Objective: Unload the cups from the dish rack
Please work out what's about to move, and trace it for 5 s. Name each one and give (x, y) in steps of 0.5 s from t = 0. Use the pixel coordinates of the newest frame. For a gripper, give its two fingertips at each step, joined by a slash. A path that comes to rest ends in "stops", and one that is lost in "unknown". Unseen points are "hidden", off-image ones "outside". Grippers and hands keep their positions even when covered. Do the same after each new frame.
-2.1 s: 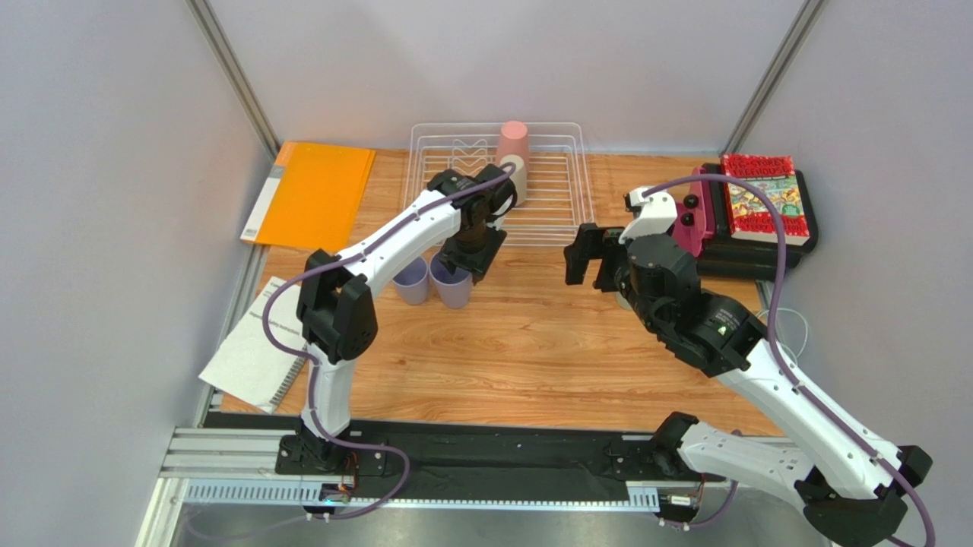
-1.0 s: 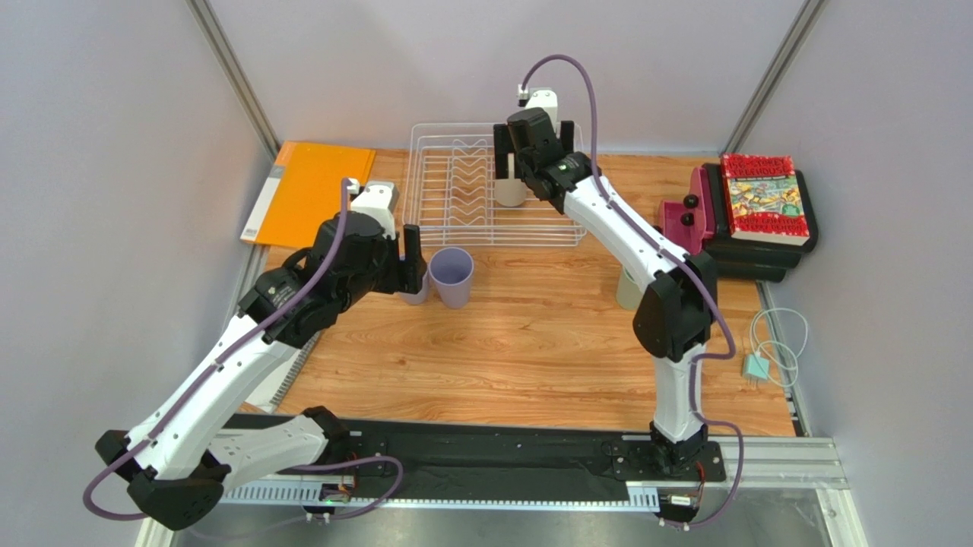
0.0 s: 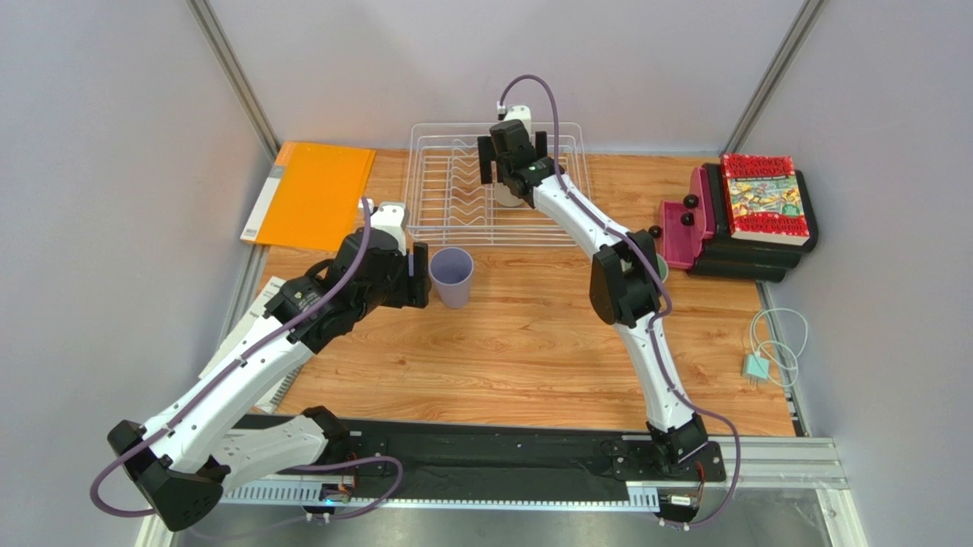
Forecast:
beige cup: (511, 181) (511, 181) (513, 180) (517, 174) (521, 166) (523, 207) (516, 244) (500, 250) (495, 252) (474, 275) (437, 321)
robot's left gripper: (394, 279)/(430, 283) (397, 277)/(433, 282) (398, 280)/(434, 285) (397, 280)/(433, 283) (420, 278)/(451, 275) (456, 263)/(471, 260) (486, 251)/(492, 248) (495, 246)/(495, 245) (500, 253)/(500, 253) (513, 272)/(513, 272) (443, 332)/(443, 332)
robot's right gripper: (496, 169)/(535, 165) (507, 169)/(524, 168) (507, 169)/(528, 168) (516, 142)/(539, 141) (528, 151)/(552, 153) (547, 212)/(565, 213) (535, 237)/(551, 238) (521, 247)/(535, 247) (524, 245)/(549, 244) (596, 240)/(631, 241) (618, 265)/(655, 267)

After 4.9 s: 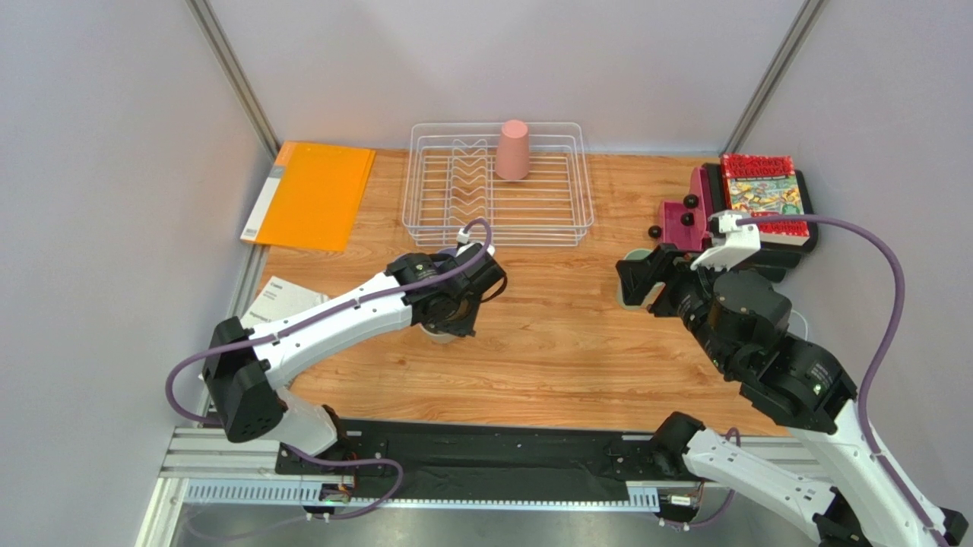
beige cup: (442, 319) (417, 328) stops
robot's left gripper: (460, 328)/(460, 328) (433, 336)/(433, 336) (442, 328)/(442, 328) (439, 330)/(446, 331) (429, 316)/(448, 317) (412, 265)/(436, 266) (391, 275)/(416, 278) (398, 280)/(423, 285) (412, 287)/(435, 292) stops
robot's right gripper: (618, 262)/(655, 264) (608, 270)/(645, 270) (597, 270)/(634, 269) (594, 270)/(632, 268) (591, 270)/(629, 267) (553, 200)/(596, 199) (496, 152)/(539, 148) (493, 133)/(533, 128) (499, 145)/(537, 142) (503, 144)/(527, 141) (508, 148)/(532, 146)

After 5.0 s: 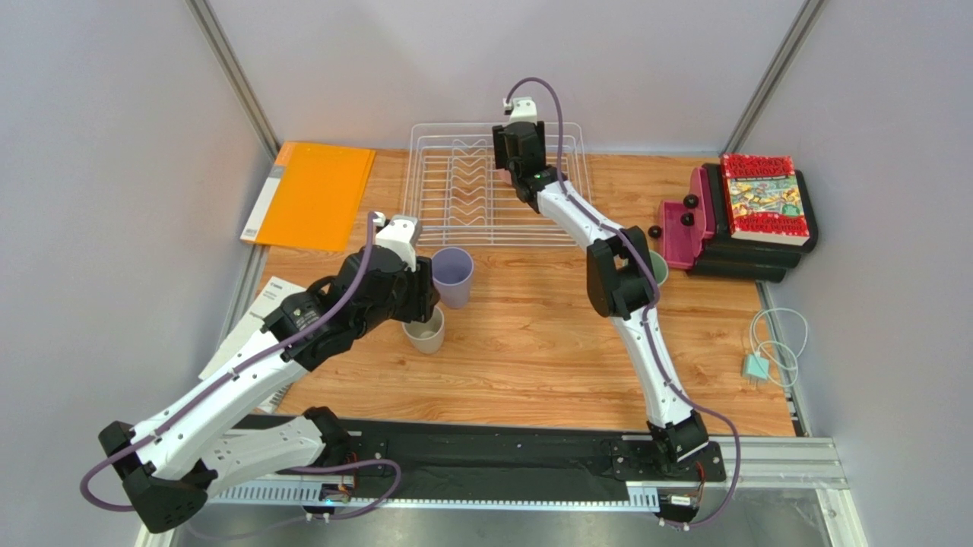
pink cup: (517, 152) (527, 111) (537, 145) (581, 213) (566, 249) (563, 250) (547, 265) (541, 258) (529, 273) (510, 272) (476, 306)
robot's left gripper: (416, 290)/(439, 295) (411, 293)/(433, 296) (435, 281)/(455, 283) (477, 267)/(487, 271) (517, 276)/(522, 282) (523, 274)/(529, 280) (537, 275)/(542, 278) (540, 276)/(540, 277) (531, 284)/(531, 284) (515, 280)/(517, 280) (485, 320)/(487, 321)
robot's right gripper: (509, 148)/(533, 145) (518, 100)/(547, 99) (538, 136)/(568, 139) (586, 209)/(609, 213) (567, 241)/(587, 245) (572, 240)/(589, 243) (552, 260)/(567, 259) (553, 259)/(564, 260) (576, 243)/(608, 243) (612, 244)/(661, 248) (611, 262)/(661, 264)

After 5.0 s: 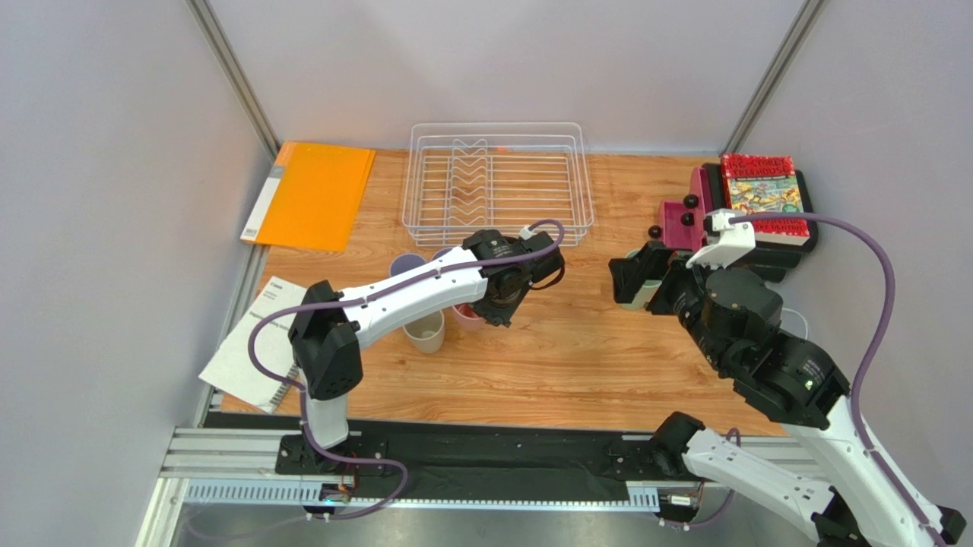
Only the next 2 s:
robot's left gripper: (486, 318)/(487, 319) (493, 331)/(494, 332) (491, 335)/(499, 341) (483, 299)/(511, 316) (413, 284)/(465, 302)
robot's right gripper: (611, 261)/(662, 263) (608, 267)/(658, 269) (607, 269)/(657, 270) (602, 268)/(652, 269) (606, 280)/(657, 280)

